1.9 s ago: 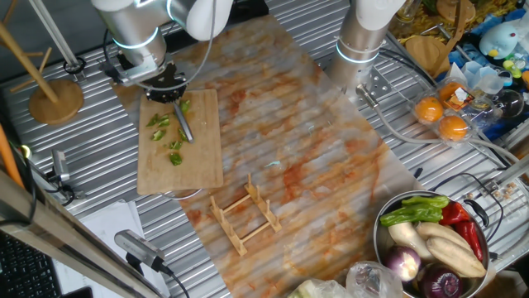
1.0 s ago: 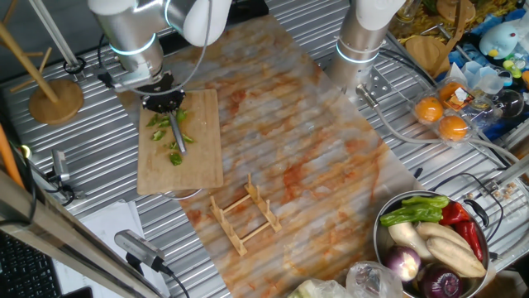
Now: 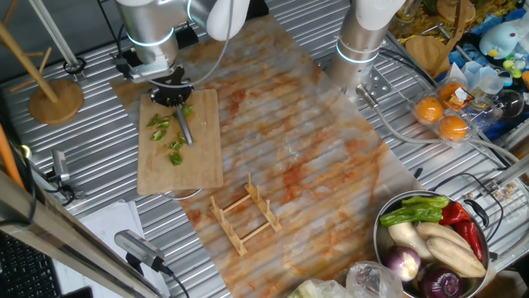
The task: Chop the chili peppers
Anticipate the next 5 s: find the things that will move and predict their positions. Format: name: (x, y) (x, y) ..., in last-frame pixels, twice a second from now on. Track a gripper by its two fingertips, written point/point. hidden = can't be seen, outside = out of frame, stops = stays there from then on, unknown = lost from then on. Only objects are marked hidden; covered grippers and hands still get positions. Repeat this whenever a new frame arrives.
steel kitchen knife: (179, 107) (177, 103) (173, 106) (169, 115) (164, 118) (173, 105) (174, 102) (176, 98) (175, 96) stops
gripper: (178, 108)/(177, 109) (177, 106)/(176, 106) (176, 107)/(176, 108) (170, 117)/(170, 117) (168, 118)/(168, 118) (175, 107)/(175, 107) (179, 99)/(179, 99) (181, 97)/(180, 97) (178, 98)/(178, 98) stops

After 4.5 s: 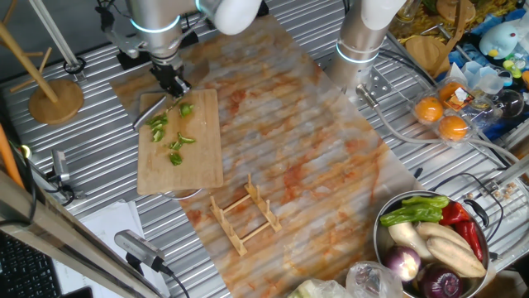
steel kitchen knife: (173, 94) (173, 94) (173, 94) (175, 94) (187, 89) (179, 93) (181, 95) (182, 97) (183, 99) (182, 101) (179, 103)
gripper: (176, 98)/(175, 98) (176, 98)/(175, 98) (175, 98)/(175, 98) (178, 97)/(178, 97) (188, 94)/(188, 94) (182, 97)/(181, 97) (184, 97)/(184, 97) (187, 98)/(186, 98) (184, 103)/(184, 103) stops

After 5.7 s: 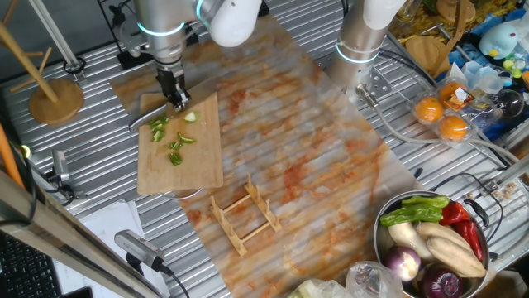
steel kitchen knife: (175, 104) (175, 101) (177, 113) (177, 134) (175, 149) (178, 155) (190, 168) (207, 177) (218, 182) (222, 186) (222, 190)
gripper: (177, 109)/(177, 109) (179, 102)/(179, 102) (180, 114)/(180, 114) (181, 136)/(181, 136) (177, 154)/(177, 154) (178, 152)/(177, 151) (189, 166)/(189, 166) (215, 180)/(215, 179) (221, 185)/(221, 185) (228, 187)/(228, 187) (225, 192)/(225, 192)

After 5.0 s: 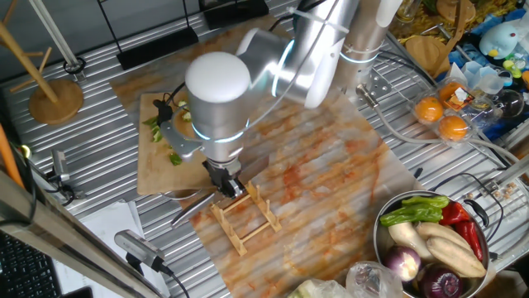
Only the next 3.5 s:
steel kitchen knife: (222, 190) (221, 192) (221, 196) (220, 198) (220, 199) (220, 199) (222, 202) (226, 208)
gripper: (225, 192)/(225, 192) (223, 194)/(223, 194) (224, 198)/(224, 198) (223, 200)/(223, 200) (224, 201)/(223, 201) (226, 203)/(222, 197) (218, 190)/(214, 185) (203, 165)/(200, 162)

